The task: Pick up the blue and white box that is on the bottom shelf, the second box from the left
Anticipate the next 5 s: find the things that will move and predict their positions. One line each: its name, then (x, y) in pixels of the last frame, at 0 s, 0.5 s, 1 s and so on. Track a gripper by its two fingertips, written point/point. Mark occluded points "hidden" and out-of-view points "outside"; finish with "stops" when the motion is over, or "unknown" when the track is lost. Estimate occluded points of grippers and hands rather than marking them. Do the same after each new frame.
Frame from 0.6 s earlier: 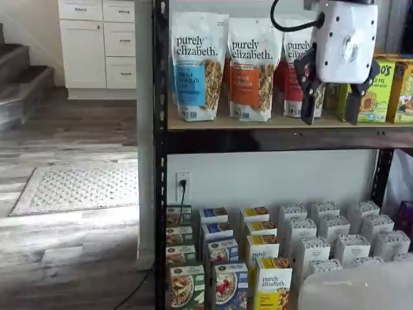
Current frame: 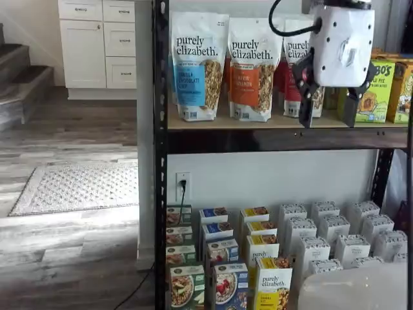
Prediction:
white gripper with black fingers: (307, 126)/(349, 126) (294, 150)/(335, 149) (282, 174)/(321, 173) (268, 204)/(304, 202) (255, 229)/(291, 227) (246, 246)/(281, 244) (238, 259)/(272, 256) (232, 265)/(265, 262) (229, 264)/(260, 261) (228, 263)/(258, 261) (227, 265)/(256, 262)

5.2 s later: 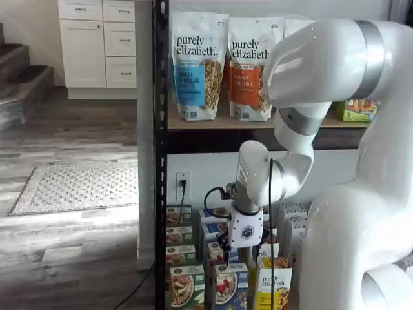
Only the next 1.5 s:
white gripper with black fingers: (226, 265)/(256, 263) (225, 271)/(254, 268) (223, 274)/(251, 270) (221, 276)/(248, 273)

